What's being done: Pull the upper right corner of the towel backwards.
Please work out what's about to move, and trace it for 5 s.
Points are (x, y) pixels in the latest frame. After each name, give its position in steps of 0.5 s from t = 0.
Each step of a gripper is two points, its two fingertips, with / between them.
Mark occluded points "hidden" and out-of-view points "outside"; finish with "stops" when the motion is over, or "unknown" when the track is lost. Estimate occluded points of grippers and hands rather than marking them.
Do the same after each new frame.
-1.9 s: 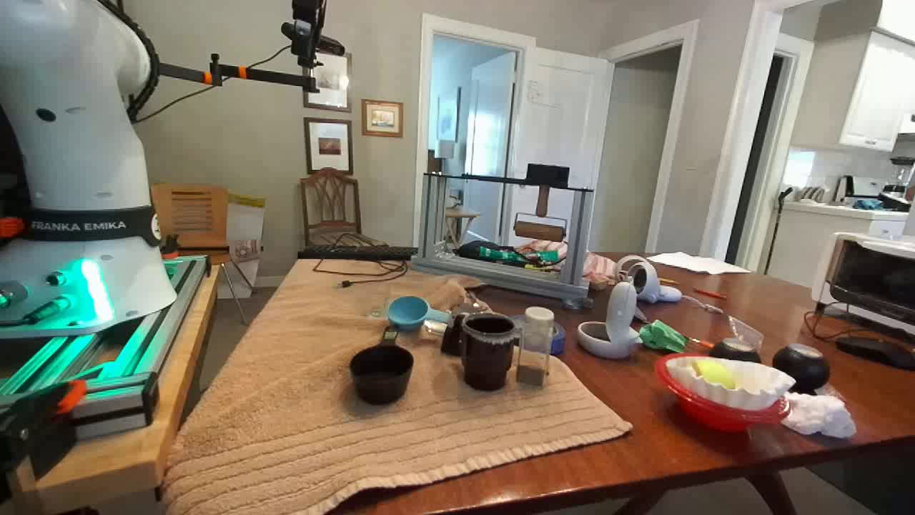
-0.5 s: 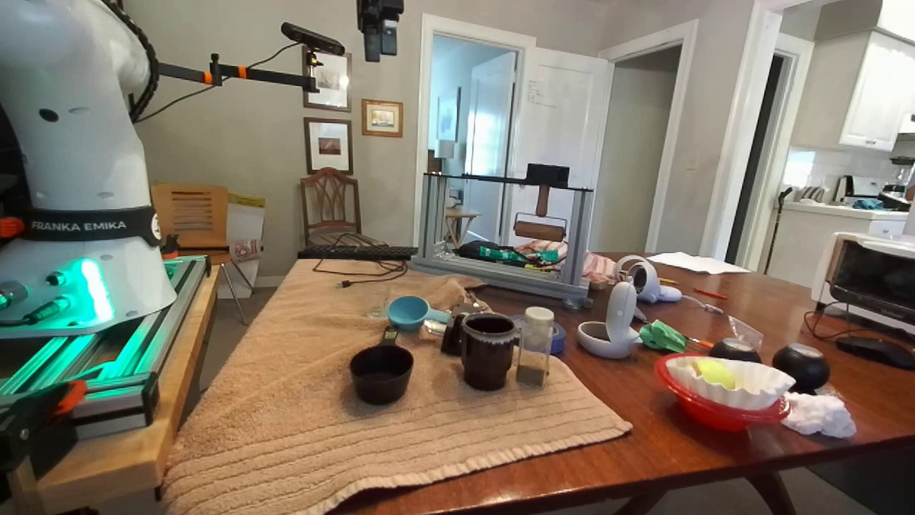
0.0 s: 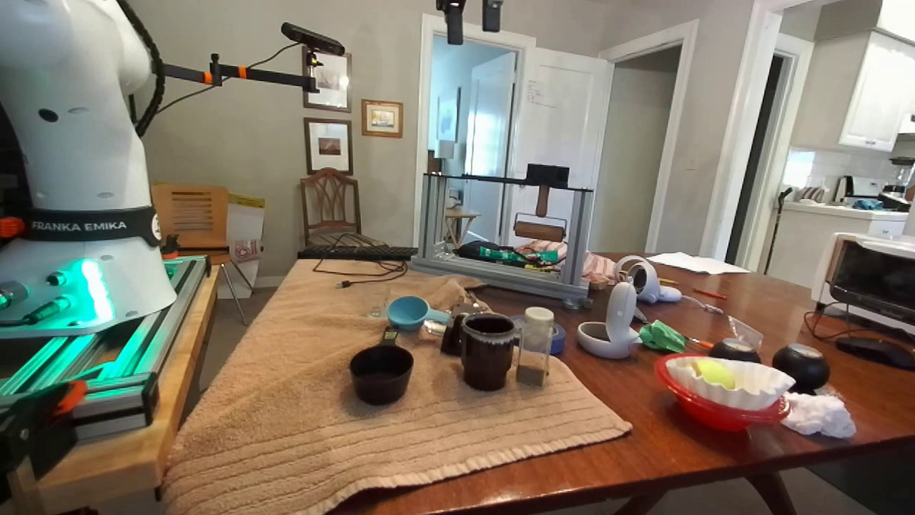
gripper: (492, 32)/(457, 45) (521, 30)/(483, 45) (553, 49)/(503, 58) (612, 90)/(551, 84) (640, 157)/(579, 134) (650, 185)/(588, 155) (636, 249)/(566, 207) (563, 353)/(514, 281) (538, 351)/(502, 278) (545, 366)/(508, 294) (522, 427)/(490, 353)

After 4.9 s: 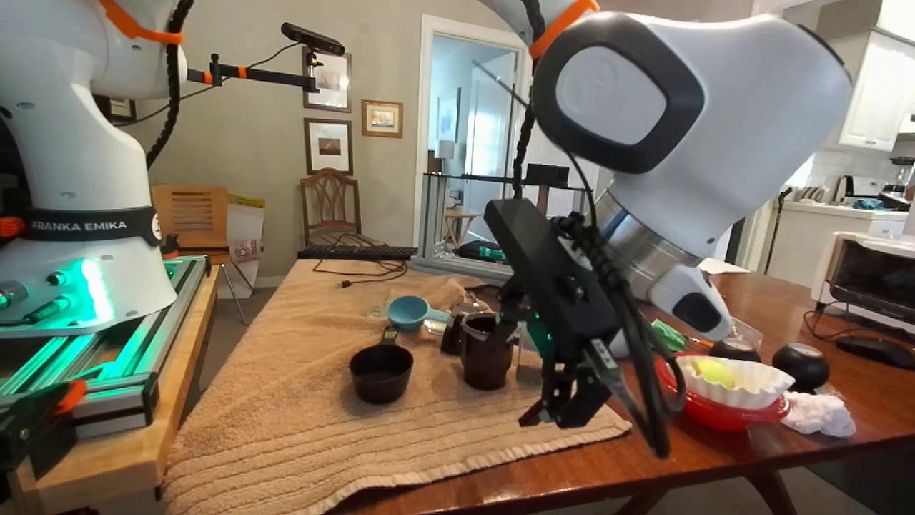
black measuring cup: (382, 372) (382, 372) (382, 372) (382, 372) (382, 372) (382, 372) (384, 373) (388, 375) (392, 376) (407, 378) (427, 379)
blue measuring cup: (410, 313) (410, 313) (410, 313) (410, 313) (410, 313) (411, 313) (413, 315) (418, 316) (421, 320) (425, 325) (438, 329)
dark brown mug: (488, 351) (488, 351) (488, 351) (488, 351) (488, 351) (488, 351) (490, 353) (495, 356) (499, 358) (513, 358) (532, 360)
dark metal bracket: (455, 335) (455, 335) (455, 335) (455, 335) (455, 335) (455, 335) (457, 336) (462, 338) (466, 339) (476, 341) (490, 342)
gripper: (524, 421)/(491, 348) (530, 417)/(494, 352) (543, 416)/(505, 354) (579, 418)/(533, 367) (594, 426)/(544, 380) (582, 441)/(535, 393) (572, 434)/(547, 408) (559, 424)/(553, 418) (556, 426)/(556, 426) (576, 416)/(576, 416) (604, 414)/(604, 414)

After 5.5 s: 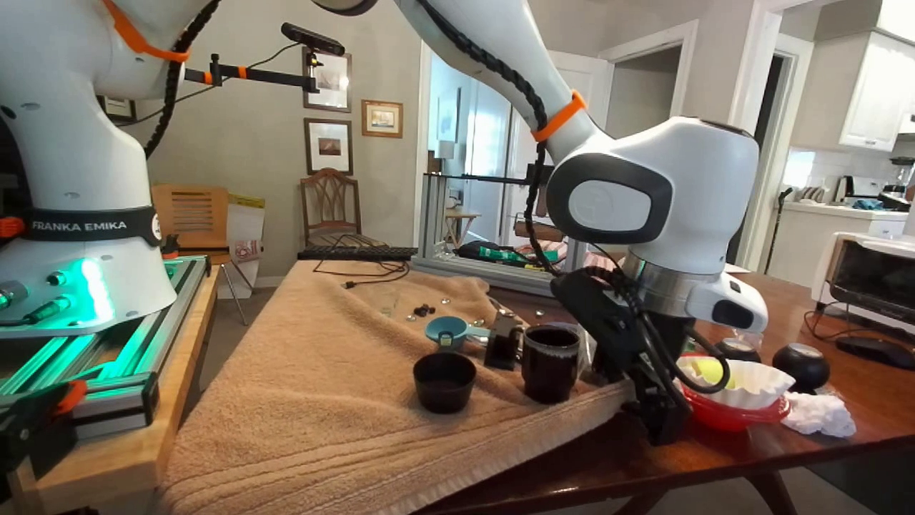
peach towel: (372, 398) (375, 399) (379, 400) (386, 401) (392, 403) (397, 404) (404, 407) (411, 410) (418, 412) stops
black measuring cup: (445, 381) (449, 381) (454, 383) (459, 386) (459, 387) (463, 391) (473, 396) (486, 401) (500, 408) (508, 410) (510, 413)
blue measuring cup: (449, 332) (452, 333) (457, 334) (462, 335) (464, 336) (467, 337) (472, 339) (479, 341) (487, 345) stops
dark brown mug: (549, 362) (552, 362) (556, 362) (558, 363) (557, 364) (554, 366) (562, 369) (575, 373) (588, 378) (594, 379) (596, 382)
dark metal bracket: (503, 343) (507, 343) (511, 344) (517, 345) (519, 347) (521, 349) (528, 351) (537, 354) (548, 356) (552, 356) (554, 359)
clear shaker with white cap: (593, 352) (597, 352) (602, 352) (613, 353) (620, 356) (625, 362) (633, 366) (644, 371) (655, 373) stops
red bowl with paper filter and ball: (722, 392) (726, 393) (730, 393) (731, 393) (731, 393) (732, 393) (736, 393) (743, 392) (751, 391) stops
small clear glass: (386, 303) (389, 303) (392, 304) (395, 305) (398, 306) (401, 307) (404, 310) (407, 314) (411, 318) stops
gripper: (619, 425)/(619, 425) (618, 425)/(618, 425) (631, 422)/(631, 422) (640, 422)/(640, 422) (642, 434)/(642, 434) (648, 430)/(648, 430) (668, 439)/(668, 439) (684, 446)/(684, 446) (703, 446)/(703, 446) (711, 446)/(711, 446) (712, 449)/(712, 449)

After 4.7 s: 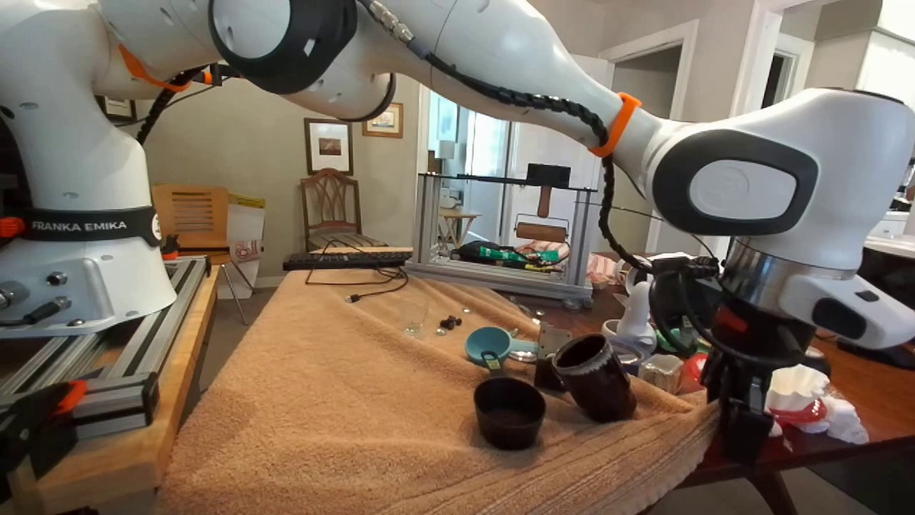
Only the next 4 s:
black measuring cup: (509, 411) (513, 418) (523, 437) stops
dark brown mug: (595, 379) (599, 385) (611, 397) stops
dark metal bracket: (553, 356) (557, 362) (564, 373) stops
clear shaker with white cap: (659, 373) (663, 378) (676, 387) stops
gripper: (711, 446)/(711, 446) (718, 454)/(718, 454) (742, 465)/(742, 464) (776, 489)/(762, 451) (785, 472)/(743, 406) (727, 452)/(675, 386) (715, 454)/(656, 386) (721, 451)/(661, 383) (771, 408)/(711, 348)

